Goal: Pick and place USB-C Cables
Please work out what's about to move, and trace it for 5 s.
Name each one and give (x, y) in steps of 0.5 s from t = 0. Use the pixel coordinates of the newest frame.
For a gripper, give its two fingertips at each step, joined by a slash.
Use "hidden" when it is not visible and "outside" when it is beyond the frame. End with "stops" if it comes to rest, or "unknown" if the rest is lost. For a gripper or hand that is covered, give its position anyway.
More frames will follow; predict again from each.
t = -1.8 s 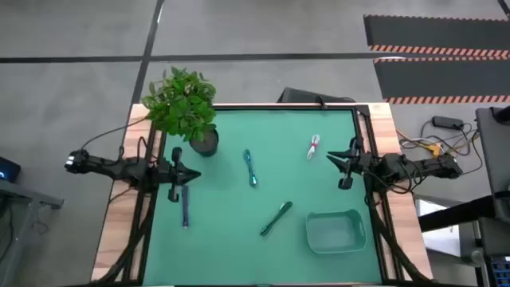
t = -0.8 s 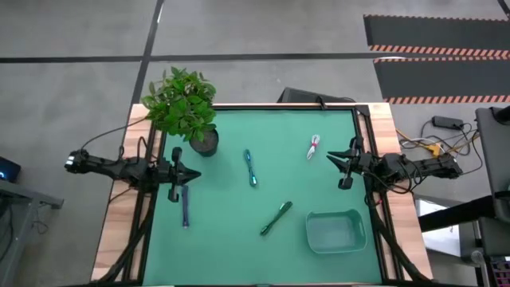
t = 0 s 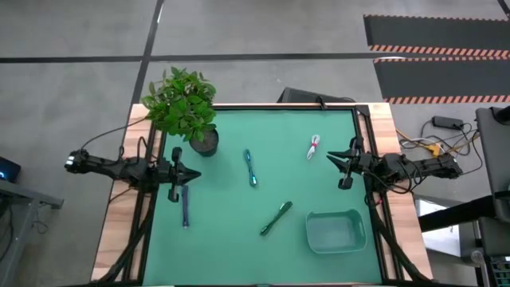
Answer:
robot's left gripper: (201, 175)/(201, 175) (201, 175)/(201, 175) (201, 175)/(201, 175) (201, 175)/(201, 175) (188, 163)/(188, 163) (186, 162)/(186, 162) (184, 160)/(184, 160) (184, 160)/(184, 160) (174, 154)/(174, 154) (174, 160)/(174, 160) (152, 204)/(152, 204)
robot's right gripper: (325, 157)/(326, 155) (325, 157)/(326, 155) (325, 157)/(326, 155) (325, 157)/(326, 155) (326, 156)/(326, 155) (328, 153)/(329, 152) (324, 153)/(324, 152) (319, 153)/(319, 152) (309, 150)/(309, 148) (286, 147)/(287, 146) (267, 144)/(268, 143)

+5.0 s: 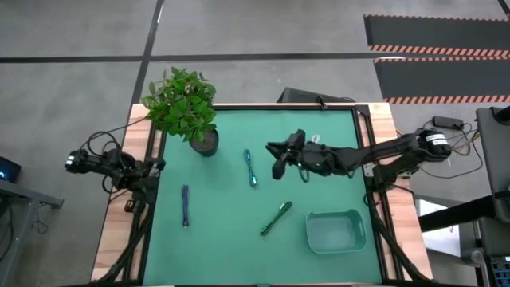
teal bundled cable: (250, 167) (250, 167) (250, 167) (250, 167) (250, 167) (250, 167) (251, 167) (253, 167) (255, 167) (266, 176) (280, 187)
robot's right gripper: (267, 144)/(268, 143) (251, 142)/(252, 141) (245, 150)/(246, 149) (249, 157)/(251, 156) (247, 160)/(252, 155) (248, 161)/(254, 157) (249, 163)/(255, 159) (251, 163)/(253, 161) (251, 162)/(252, 161) (252, 163)/(253, 162) (267, 178)/(267, 177)

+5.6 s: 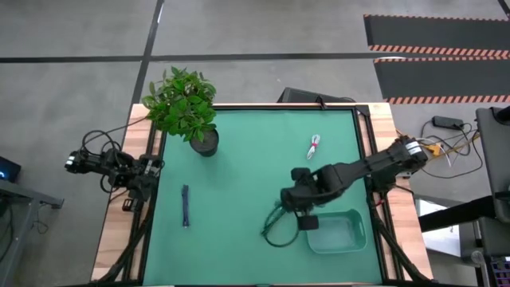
teal bundled cable: (296, 201) (316, 213) (333, 222) stops
robot's right gripper: (295, 204)/(295, 204) (315, 216)/(315, 215) (330, 223)/(330, 223) (331, 228)/(331, 228) (330, 227)/(330, 227) (329, 227)/(329, 227) (328, 228)/(328, 227) (328, 228)/(328, 227) (329, 230)/(328, 227) stops

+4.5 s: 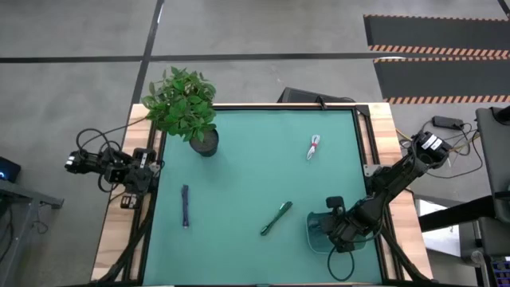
robot's right gripper: (329, 230)/(328, 227) (328, 233)/(327, 230) (318, 229)/(318, 228) (300, 209)/(301, 208) (294, 182)/(294, 181) (294, 155)/(294, 154) (310, 138)/(310, 137) (313, 131)/(315, 130) (315, 132)/(326, 132) (311, 136)/(321, 136) (310, 145)/(321, 144)

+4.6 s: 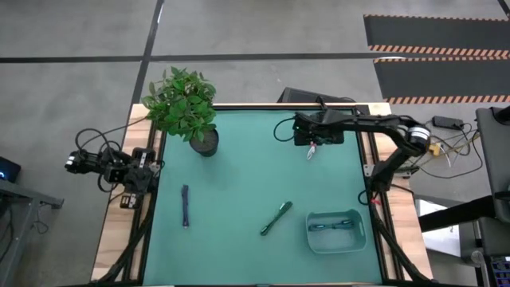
white cable with red tie: (313, 147) (313, 147) (313, 147) (314, 146) (315, 145) (316, 140) (320, 155) (322, 177) (324, 200) (326, 222) (327, 222)
robot's right gripper: (310, 139)/(320, 138) (310, 146)/(320, 145) (309, 147)/(316, 147) (312, 147)/(313, 147) (312, 145)/(313, 145) (310, 141)/(311, 141) (305, 153)/(306, 152) (305, 185)/(306, 184) (317, 214)/(316, 213) (332, 222)/(332, 221) (337, 222)/(336, 221)

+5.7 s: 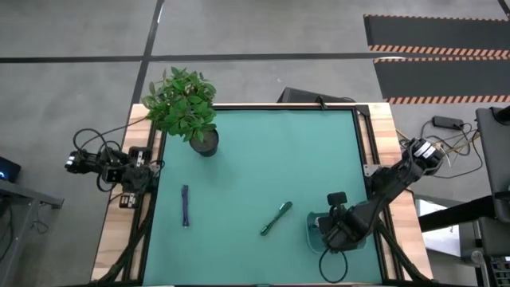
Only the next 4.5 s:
robot's left gripper: (139, 190)/(139, 190) (139, 190)/(139, 190) (139, 190)/(139, 190) (139, 190)/(139, 190) (139, 190)/(139, 190) (139, 190)/(139, 190) (139, 190)/(139, 190) (165, 167)/(165, 167) (199, 163)/(199, 163) (214, 183)/(214, 183)
robot's right gripper: (335, 222)/(335, 221) (336, 222)/(336, 221) (335, 222)/(335, 220) (334, 222)/(334, 221) (334, 221)/(334, 220) (334, 222)/(334, 220) (333, 225)/(333, 220) (328, 224)/(328, 221) (313, 208)/(313, 207) (314, 202)/(314, 201)

